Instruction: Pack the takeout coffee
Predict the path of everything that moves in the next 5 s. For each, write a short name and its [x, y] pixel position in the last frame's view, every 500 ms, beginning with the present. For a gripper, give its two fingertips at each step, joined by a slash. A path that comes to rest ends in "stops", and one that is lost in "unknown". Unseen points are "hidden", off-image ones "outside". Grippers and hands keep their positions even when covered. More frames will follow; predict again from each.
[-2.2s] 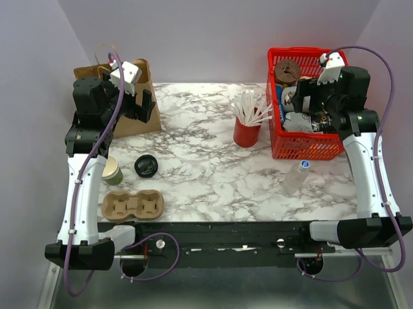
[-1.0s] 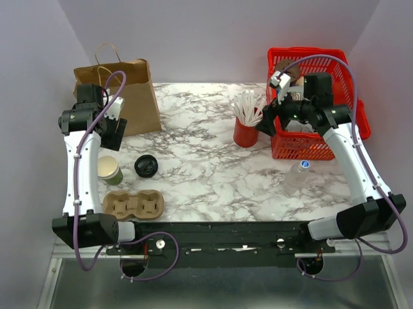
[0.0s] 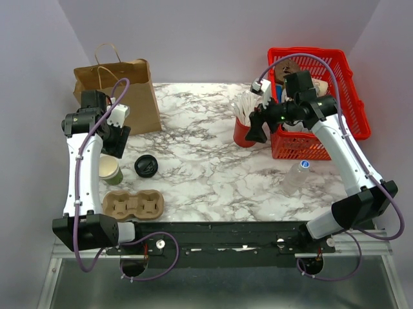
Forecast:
green paper cup: [111, 170] [111, 170] [111, 170] [111, 171] [110, 173] [112, 171] [105, 162] [102, 161] [101, 167] stops
green paper cup: [112, 173] [112, 173] [112, 173] [112, 173] [112, 175] [114, 173] [107, 164] [104, 163] [103, 168] stops
robot's left gripper: [102, 151]/[119, 156] [104, 165]/[119, 170] [110, 169]/[119, 173] [113, 172]/[119, 174] [116, 173]/[116, 173] [112, 168]/[112, 168] [105, 158]/[105, 158] [101, 157]/[101, 157] [101, 167]/[101, 167] [98, 168]/[98, 168] [91, 166]/[91, 166]
robot's right gripper: [245, 138]/[254, 122] [244, 140]/[254, 126] [243, 141]/[253, 126] [243, 141]/[253, 126] [243, 142]/[253, 126] [242, 142]/[252, 127] [241, 141]/[250, 126] [240, 140]/[250, 126] [240, 140]/[249, 125] [229, 141]/[238, 124] [214, 136]/[225, 119]

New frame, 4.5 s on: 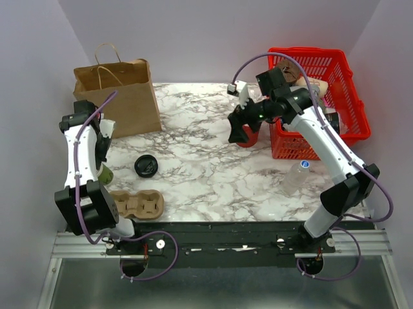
green paper cup: [99, 172] [100, 170] [95, 168] [77, 173] [81, 178] [80, 175] [75, 170] [84, 163] [130, 133] [153, 136] [170, 139]
green paper cup: [102, 173] [103, 171] [98, 170] [80, 173] [84, 178] [83, 176] [79, 171] [89, 163] [137, 134] [160, 137] [177, 140]
robot's left gripper: [98, 168]/[98, 168] [91, 166]/[91, 166] [92, 165]/[92, 165] [90, 181]/[90, 181] [88, 178]/[92, 179] [93, 180]/[93, 180] [87, 170]/[87, 170] [91, 166]/[91, 166] [135, 130]/[135, 130] [163, 133]/[163, 133] [168, 136]/[168, 136]
robot's right gripper: [229, 141]/[238, 124] [214, 136]/[225, 119] [213, 135]/[224, 118] [212, 135]/[223, 119] [212, 136]/[223, 119] [212, 136]/[223, 120] [212, 135]/[223, 119] [211, 135]/[222, 119] [196, 125]/[209, 114] [173, 124]/[187, 115] [168, 128]/[183, 123]

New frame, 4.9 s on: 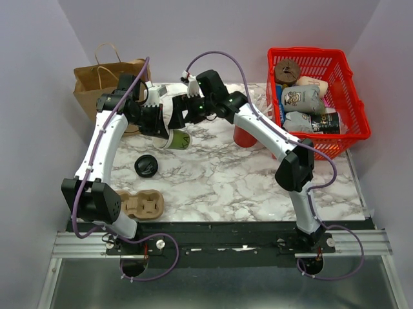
green paper cup: [171, 139] [166, 140] [160, 142] [158, 142] [158, 139] [189, 162] [203, 170] [208, 171] stops
robot's left gripper: [168, 137]/[168, 137] [168, 137]/[168, 137] [162, 139]/[162, 139] [161, 139]/[161, 139] [157, 136]/[157, 136] [189, 161]/[189, 161] [206, 172]/[206, 172] [209, 171]/[210, 175] [216, 157]/[218, 166] [166, 141]/[168, 150] [167, 130]/[168, 139]
robot's right gripper: [168, 128]/[183, 122] [167, 129]/[182, 125] [170, 143]/[185, 141] [172, 143]/[187, 141] [181, 135]/[196, 129] [239, 113]/[258, 99] [271, 106]/[295, 94] [272, 108]/[296, 96] [268, 103]/[292, 91] [259, 93]/[281, 80] [259, 90]/[282, 76]

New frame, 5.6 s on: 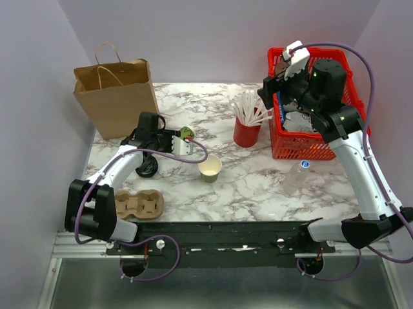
green paper cup: [183, 136] [183, 136] [183, 136] [183, 135] [170, 133] [141, 142] [113, 159] [102, 170] [98, 173] [96, 170] [93, 173]
robot's left gripper: [172, 135]/[172, 143] [173, 134]/[172, 142] [172, 135]/[172, 140] [172, 135]/[172, 135] [163, 121]/[163, 121] [126, 140]/[126, 140] [100, 155]/[100, 155] [88, 171]/[88, 171] [81, 172]/[85, 172] [88, 148]/[95, 149] [155, 150]/[161, 154]
robot's right gripper: [259, 90]/[282, 77] [259, 91]/[282, 77] [259, 91]/[282, 78] [258, 92]/[281, 79] [258, 93]/[280, 81] [255, 96]/[276, 84] [247, 101]/[267, 90] [245, 105]/[263, 95] [244, 105]/[263, 96] [244, 105]/[263, 96] [245, 115]/[264, 105]

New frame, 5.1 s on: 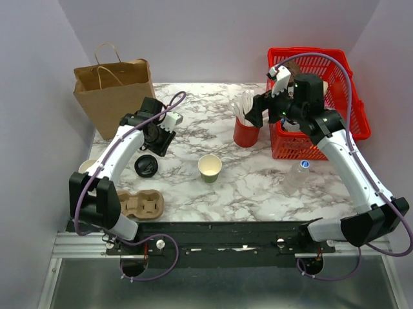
black plastic lid: [146, 165] [146, 165] [146, 165] [147, 164] [148, 157] [155, 152] [168, 152] [183, 156] [212, 157] [212, 164] [210, 164]
black plastic lid: [146, 167] [146, 167] [146, 167] [147, 166] [148, 159] [159, 157] [180, 164] [189, 171] stops
robot's left gripper: [157, 151]/[164, 155] [157, 160]/[162, 162] [156, 166]/[158, 167] [156, 168]/[156, 168] [154, 161]/[154, 161] [156, 161]/[156, 161] [174, 156]/[174, 156] [183, 158]/[183, 158] [207, 159]/[207, 159] [208, 166]/[208, 166] [206, 164]/[206, 164]
robot's right gripper: [246, 115]/[265, 105] [248, 119]/[266, 108] [247, 119]/[265, 108] [247, 119]/[265, 108] [247, 120]/[264, 108] [244, 119]/[261, 108] [243, 120]/[259, 109] [240, 126]/[253, 113] [235, 147]/[241, 133] [228, 151]/[233, 136] [220, 158]/[223, 142]

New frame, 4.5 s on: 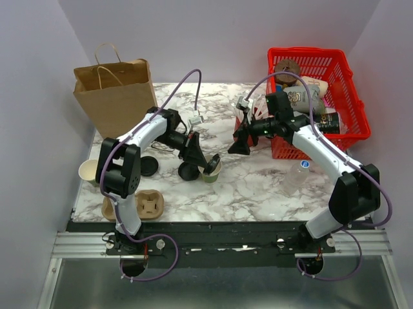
robot's left gripper: [208, 166]/[208, 166] [206, 164]/[206, 164] [204, 162]/[204, 162] [200, 159]/[200, 159] [197, 156]/[197, 157] [196, 154]/[195, 157] [197, 150]/[195, 155] [198, 142]/[196, 147] [188, 136]/[196, 139] [187, 147]/[198, 153] [188, 151]/[199, 157]
robot's right gripper: [228, 151]/[233, 136] [220, 158]/[223, 142] [215, 162]/[217, 146] [208, 157]/[210, 141] [202, 151]/[206, 136] [200, 150]/[205, 136] [199, 149]/[205, 136] [200, 149]/[205, 136] [200, 150]/[205, 136] [200, 151]/[206, 137] [201, 153]/[207, 140]

